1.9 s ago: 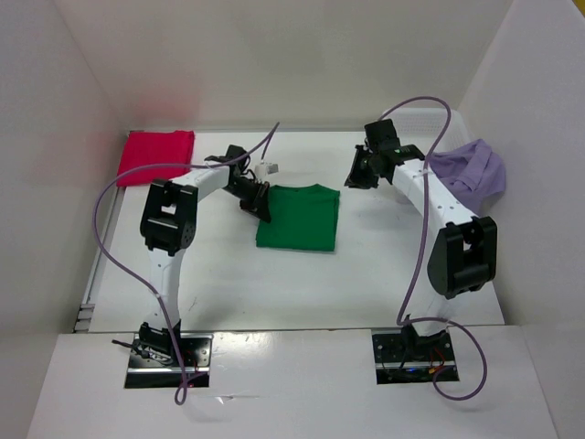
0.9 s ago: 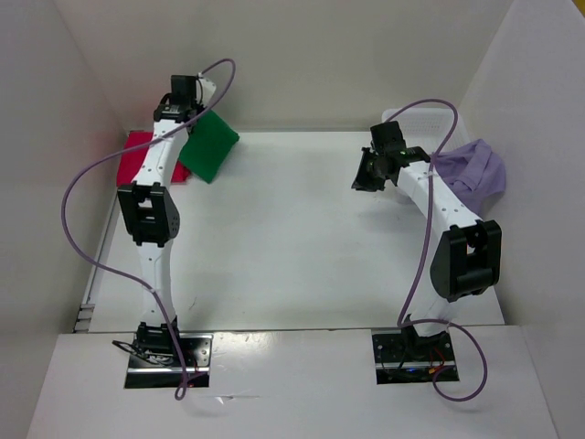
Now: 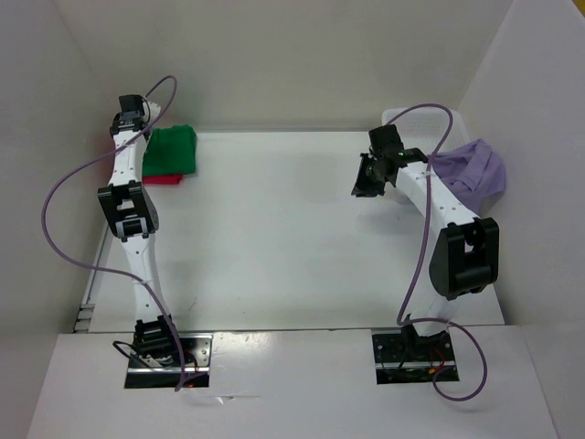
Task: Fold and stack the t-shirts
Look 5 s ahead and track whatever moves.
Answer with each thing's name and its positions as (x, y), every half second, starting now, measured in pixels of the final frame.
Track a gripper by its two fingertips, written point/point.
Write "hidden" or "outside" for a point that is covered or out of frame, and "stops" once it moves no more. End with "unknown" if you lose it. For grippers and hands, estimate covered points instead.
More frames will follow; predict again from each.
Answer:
purple t-shirt: (458, 176) (458, 176) (458, 176) (450, 176) (439, 175) (409, 156) (288, 110) (286, 200) (283, 196) (283, 195) (272, 207)
robot's left gripper: (131, 149)/(132, 150) (104, 140)/(123, 146) (163, 137)/(182, 144) (204, 185)/(220, 192) (206, 184)/(222, 192) (215, 179)/(231, 190) (197, 170)/(217, 180) (171, 163)/(195, 172) (202, 206)/(220, 218) (212, 215)/(217, 217) (184, 205)/(184, 205)
robot's right gripper: (354, 193)/(356, 194) (352, 195)/(357, 196) (412, 117)/(441, 132) (458, 189)/(482, 202) (467, 181)/(469, 182) (451, 133)/(453, 134) (353, 53)/(357, 53) (307, 150)/(338, 146) (322, 193)/(351, 193) (333, 215)/(357, 218) (371, 233)/(371, 233)

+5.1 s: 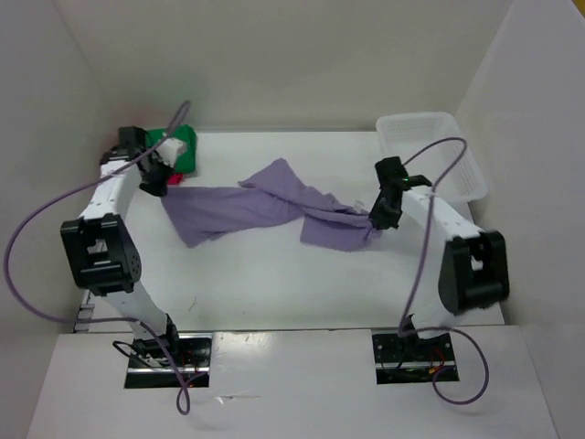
purple t-shirt: (270, 209) (244, 191) (271, 195) (278, 201) (278, 201) (274, 194) (266, 179) (258, 163) (262, 181) (271, 207) (274, 198)
robot's left gripper: (168, 193)/(168, 193) (132, 123)/(132, 123) (173, 113)/(181, 118) (173, 155)/(198, 171) (193, 220)/(212, 235) (207, 224)/(207, 224) (185, 167)/(185, 167) (138, 86)/(138, 86) (168, 228)/(168, 228) (174, 245)/(174, 245) (176, 245)/(176, 245)
robot's right gripper: (376, 228)/(376, 228) (383, 175)/(383, 175) (358, 181)/(374, 187) (361, 191)/(392, 200) (363, 244)/(392, 252) (366, 247)/(379, 251) (371, 169)/(371, 169) (391, 140)/(391, 140) (357, 275)/(370, 285) (329, 273)/(344, 278) (342, 292)/(355, 294)

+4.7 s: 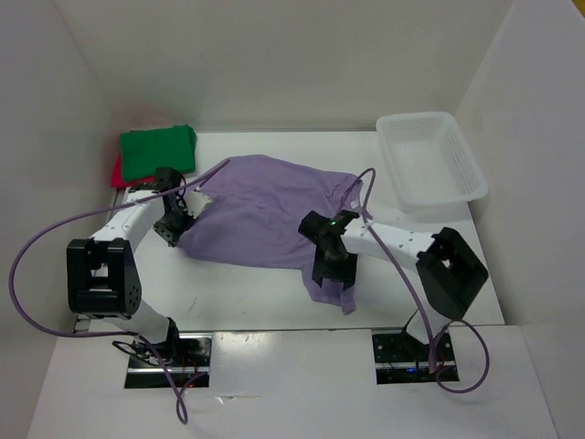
purple t-shirt: (274, 219) (273, 181) (273, 143) (279, 140) (286, 170) (285, 122) (294, 114) (294, 176) (291, 202) (291, 201) (292, 197)
robot's left gripper: (175, 245)/(175, 245) (175, 245)/(175, 245) (177, 132)/(177, 132) (148, 83)/(148, 83) (160, 194)/(160, 194) (140, 57)/(140, 57) (144, 54)/(144, 54) (170, 212)/(170, 212) (172, 256)/(172, 256) (175, 213)/(175, 213) (178, 215)/(178, 215)
robot's right gripper: (323, 285)/(343, 288) (351, 295)/(351, 295) (382, 138)/(382, 138) (414, 95)/(414, 95) (385, 232)/(385, 232) (401, 63)/(401, 63) (415, 57)/(415, 57) (383, 232)/(383, 232) (381, 254)/(381, 254) (381, 216)/(381, 216) (378, 207)/(378, 207)

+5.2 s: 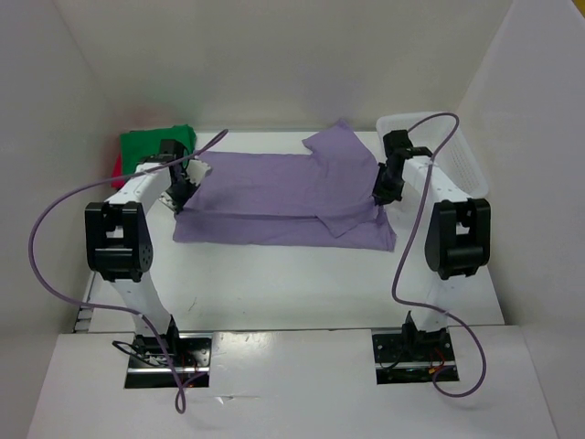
purple t-shirt: (292, 196) (292, 196) (292, 196) (292, 196) (292, 197) (283, 217) (274, 240) (273, 249) stops
robot's left gripper: (178, 212)/(178, 212) (170, 203)/(179, 209) (157, 218)/(171, 225) (171, 234)/(185, 239) (181, 237)/(181, 237) (166, 260)/(166, 260) (152, 284)/(153, 284) (124, 282)/(143, 295) (132, 201)/(157, 209) (162, 194)/(182, 196) (166, 200)/(187, 200)
robot's right gripper: (378, 204)/(378, 204) (369, 187)/(390, 192) (373, 215)/(394, 225) (378, 239)/(396, 252) (388, 244)/(388, 244) (377, 256)/(377, 256) (374, 280)/(374, 280) (343, 284)/(376, 294) (302, 163)/(331, 166) (340, 160)/(364, 166) (329, 169)/(346, 172)

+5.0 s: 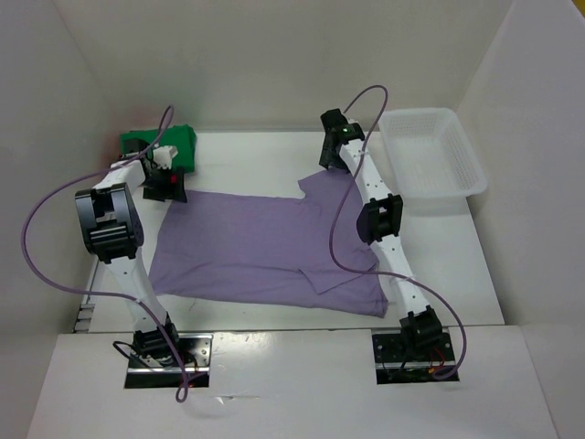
purple t-shirt: (273, 249) (273, 249) (273, 249) (273, 249) (273, 249) (272, 250) (269, 259) (266, 264) (263, 264) (266, 263) (268, 249)
robot's left gripper: (166, 200)/(186, 200) (165, 200)/(188, 203) (166, 191)/(189, 193) (173, 195)/(190, 195) (185, 192)/(185, 192) (180, 199)/(180, 199) (168, 211)/(168, 211) (162, 209)/(162, 209) (172, 192)/(172, 192) (166, 253)/(166, 253) (165, 181)/(165, 181)
robot's right gripper: (329, 169)/(347, 172) (336, 163)/(356, 167) (344, 164)/(344, 164) (335, 169)/(335, 169) (333, 166)/(333, 166) (346, 194)/(346, 194) (353, 236)/(353, 236) (364, 237)/(364, 237) (369, 227)/(369, 227) (373, 262)/(373, 262) (361, 170)/(361, 170)

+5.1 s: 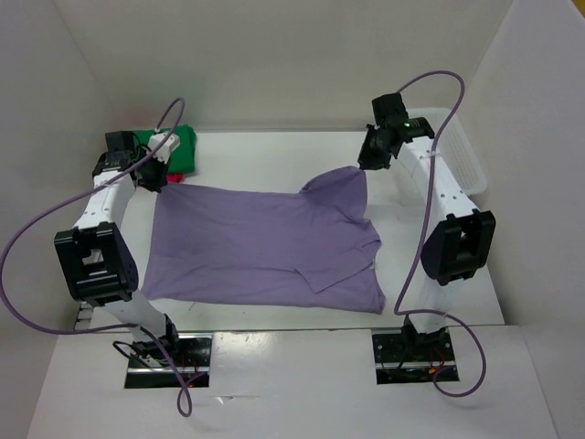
purple t-shirt: (268, 246) (265, 254) (266, 267) stops
robot's left gripper: (167, 182)/(167, 182) (167, 207)/(167, 207) (163, 245)/(163, 245) (162, 248)/(162, 248) (146, 243)/(158, 254) (159, 218)/(176, 228) (164, 225)/(170, 227) (161, 229)/(161, 229) (153, 225)/(163, 227) (131, 183)/(147, 188) (309, 222)/(311, 241)
robot's right gripper: (362, 167)/(362, 167) (370, 198)/(370, 198) (373, 251)/(373, 251) (371, 259)/(371, 259) (368, 271)/(381, 274) (348, 230)/(370, 236) (359, 221)/(373, 226) (369, 227)/(369, 227) (359, 222)/(379, 227) (364, 210)/(388, 219) (366, 252)/(379, 259)

